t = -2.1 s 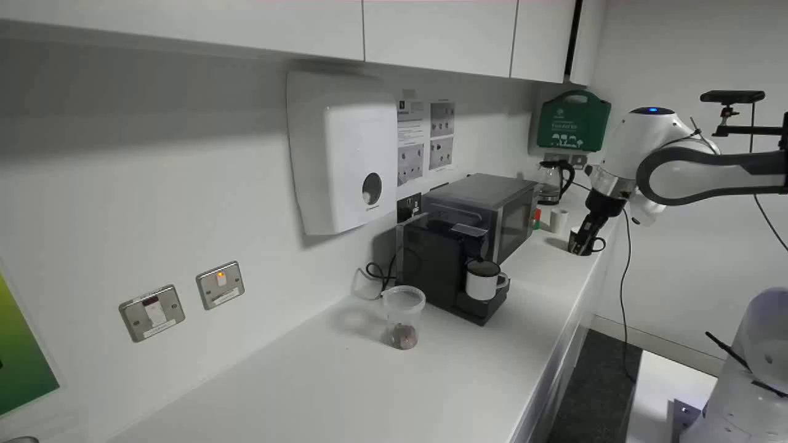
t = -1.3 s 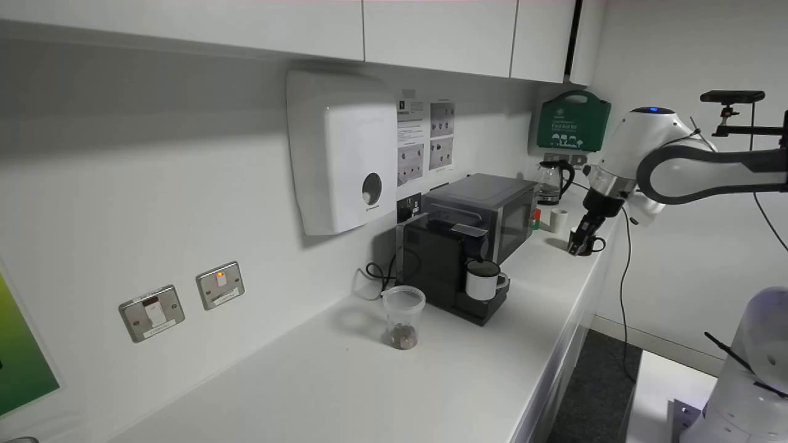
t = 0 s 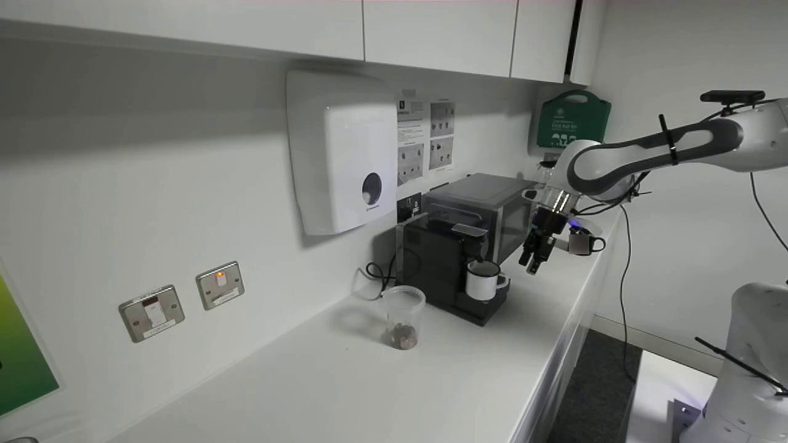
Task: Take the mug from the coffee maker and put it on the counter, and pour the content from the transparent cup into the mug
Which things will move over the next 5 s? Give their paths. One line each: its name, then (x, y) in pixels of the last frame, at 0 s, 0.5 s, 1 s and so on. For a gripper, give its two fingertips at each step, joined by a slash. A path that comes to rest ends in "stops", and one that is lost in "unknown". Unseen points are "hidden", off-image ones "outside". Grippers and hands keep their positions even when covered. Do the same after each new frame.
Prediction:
gripper: (523, 265)/(530, 274) (510, 266)/(520, 270) (509, 264)/(517, 266) (505, 269)/(513, 272) (502, 282)/(512, 286) (505, 287)/(515, 292) (503, 285)/(515, 290) (499, 281)/(512, 287) (498, 282)/(508, 287) stops

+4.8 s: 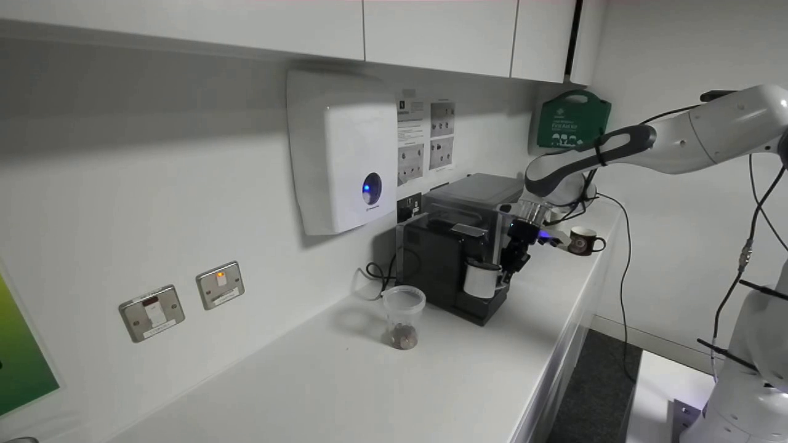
white enamel mug with dark rim: (481, 278) (484, 278) (487, 278) (490, 277) (490, 277) (489, 279) (488, 281) (485, 288) (482, 290) (485, 298) (489, 307)

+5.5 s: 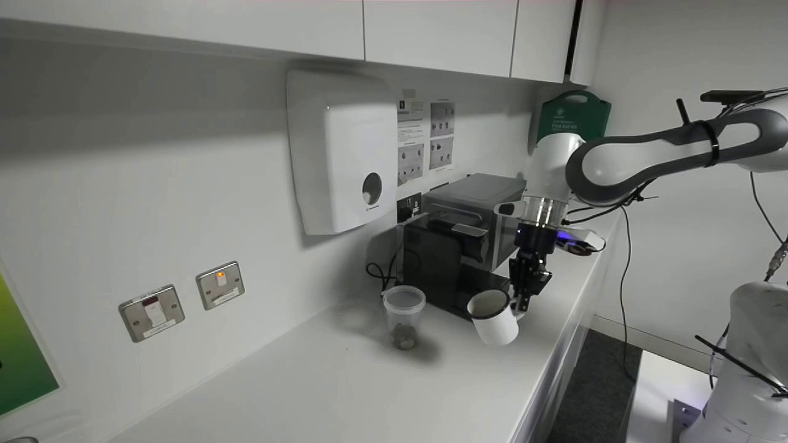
white enamel mug with dark rim: (494, 317) (494, 325) (495, 331) (495, 331) (494, 332) (487, 342) (481, 352) (472, 364) (455, 378) (434, 377) (424, 381)
gripper: (516, 310)/(519, 312) (519, 323)/(522, 325) (519, 323)/(522, 326) (519, 323)/(522, 326) (519, 323)/(522, 326) (519, 329)/(522, 332) (513, 341)/(518, 344) (497, 351)/(503, 354) (480, 367)/(486, 370) (458, 362)/(465, 365) (449, 369)/(455, 371)

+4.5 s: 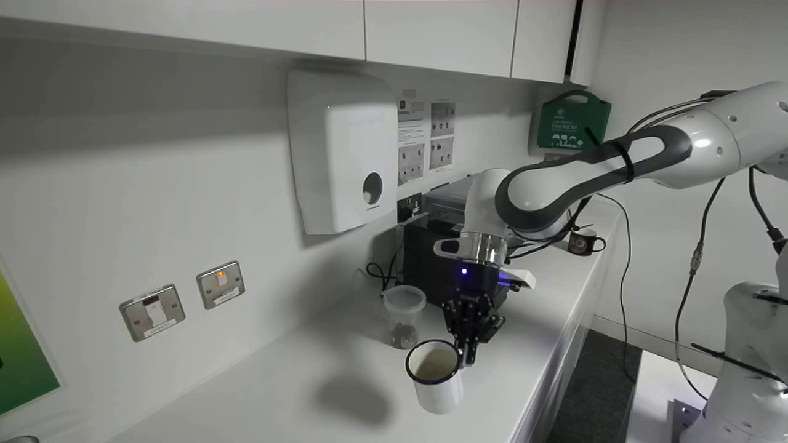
white enamel mug with dark rim: (435, 377) (425, 381) (414, 386) (405, 386) (401, 391) (397, 399) stops
gripper: (460, 363)/(466, 366) (450, 368)/(456, 370) (437, 374)/(443, 377) (429, 373)/(435, 375) (423, 377)/(429, 380) (419, 388)/(425, 391) (412, 386)/(423, 392) (404, 368)/(432, 381) (421, 345)/(456, 362) (434, 315)/(457, 339) (437, 300)/(447, 324)

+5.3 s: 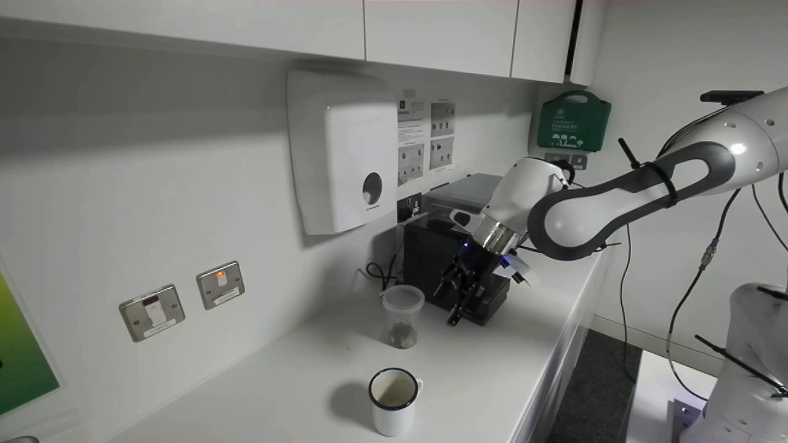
gripper: (438, 299)/(447, 324) (433, 293)/(434, 315) (428, 270)/(416, 287) (441, 247)/(424, 259) (440, 250)/(424, 262) (440, 250)/(423, 262) (438, 253)/(422, 266) (434, 269)/(418, 284) (430, 277)/(412, 292) (436, 266)/(412, 276) (434, 271)/(408, 280)

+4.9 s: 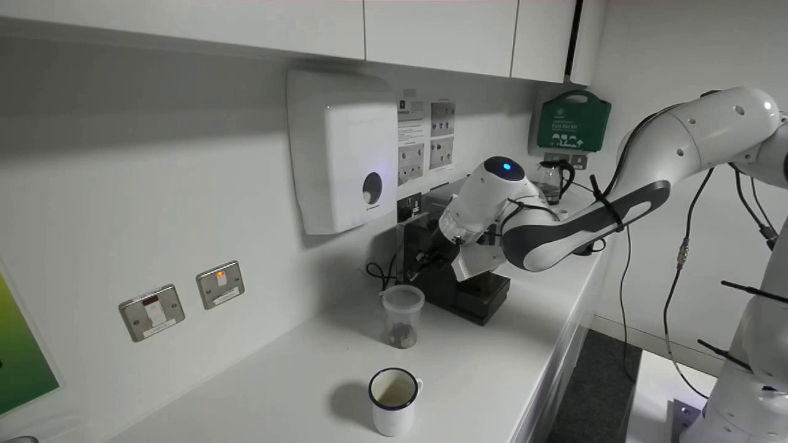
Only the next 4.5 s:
transparent plastic cup: (403, 317) (403, 317) (403, 317) (403, 317) (403, 317) (406, 314) (407, 310) (408, 313) (411, 320) (414, 328)
gripper: (436, 268)/(410, 277) (429, 276)/(402, 286) (431, 275)/(404, 286) (434, 281)/(407, 293) (437, 285)/(410, 296) (429, 293)/(418, 298) (422, 293)/(420, 295) (421, 294)/(419, 296) (422, 301)/(419, 303) (424, 307)/(422, 309)

